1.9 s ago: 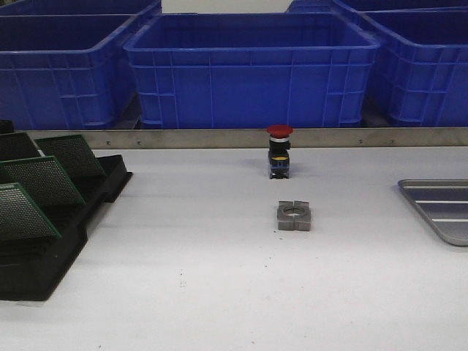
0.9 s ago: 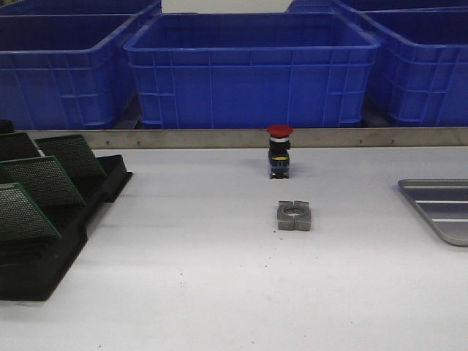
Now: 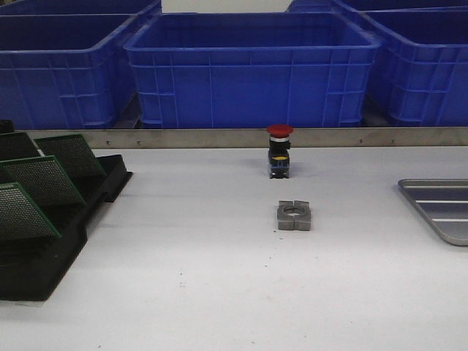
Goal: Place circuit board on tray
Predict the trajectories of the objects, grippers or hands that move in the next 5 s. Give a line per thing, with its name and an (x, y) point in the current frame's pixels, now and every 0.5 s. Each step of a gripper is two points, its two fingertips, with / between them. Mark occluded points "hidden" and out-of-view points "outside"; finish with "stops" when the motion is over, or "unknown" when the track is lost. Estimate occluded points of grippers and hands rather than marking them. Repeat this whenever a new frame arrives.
green perforated circuit board: hidden hidden hidden hidden (231, 161) (243, 160) (245, 158) (244, 160) (243, 164) (269, 202) (382, 199)
robot's left gripper: outside outside outside (106, 111)/(106, 111) (260, 187)/(261, 187) (269, 186)/(269, 186) (271, 181)/(271, 181) (271, 182)/(271, 182) (271, 182)/(271, 182) (266, 185)/(275, 191) (261, 179)/(277, 189)
robot's right gripper: outside outside outside outside outside outside outside (338, 147)/(353, 156) (260, 168)/(272, 175) (271, 192)/(271, 192) (400, 229)/(401, 230)

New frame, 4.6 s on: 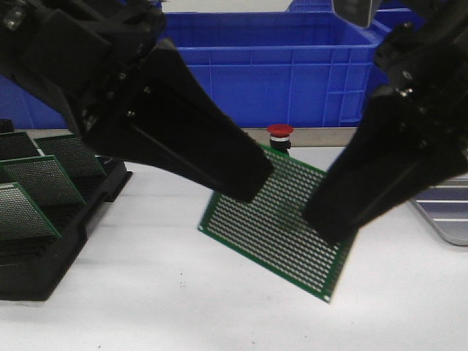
green perforated circuit board: (282, 219) (407, 195) (439, 199) (464, 204) stops
green perforated circuit board: (13, 213) (13, 213) (13, 213) (13, 213) (13, 213) (13, 213) (16, 207) (110, 150) (232, 97) (284, 113) (349, 128)
robot's left gripper: (265, 183)/(277, 191) (262, 179)/(277, 189) (263, 176)/(280, 185) (263, 175)/(280, 184) (110, 127)/(98, 153) (34, 182)/(1, 222) (37, 219)/(35, 222) (135, 144)/(135, 144) (258, 98)/(258, 98) (313, 113)/(313, 113) (314, 111)/(322, 112)
robot's right gripper: (289, 218)/(289, 218) (429, 209)/(430, 210) outside outside outside outside outside (459, 106)/outside (360, 137)/(372, 137) (275, 152)/(289, 153) (281, 153)/(281, 153)

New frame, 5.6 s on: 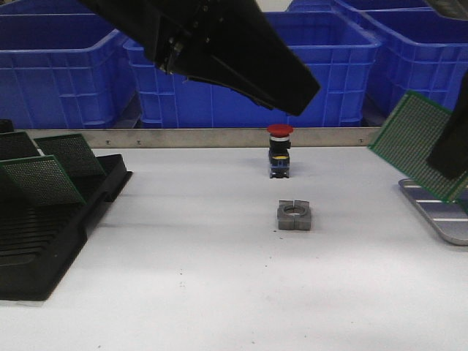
green perforated circuit board: (427, 146) hidden hidden (464, 197) stops
robot's left gripper: (310, 101)/(329, 103) (309, 101)/(329, 103) (309, 101)/(329, 103) (285, 61)/(290, 61) outside outside outside outside outside outside outside
robot's right gripper: (435, 183)/(435, 183) outside outside outside outside outside outside outside outside outside outside

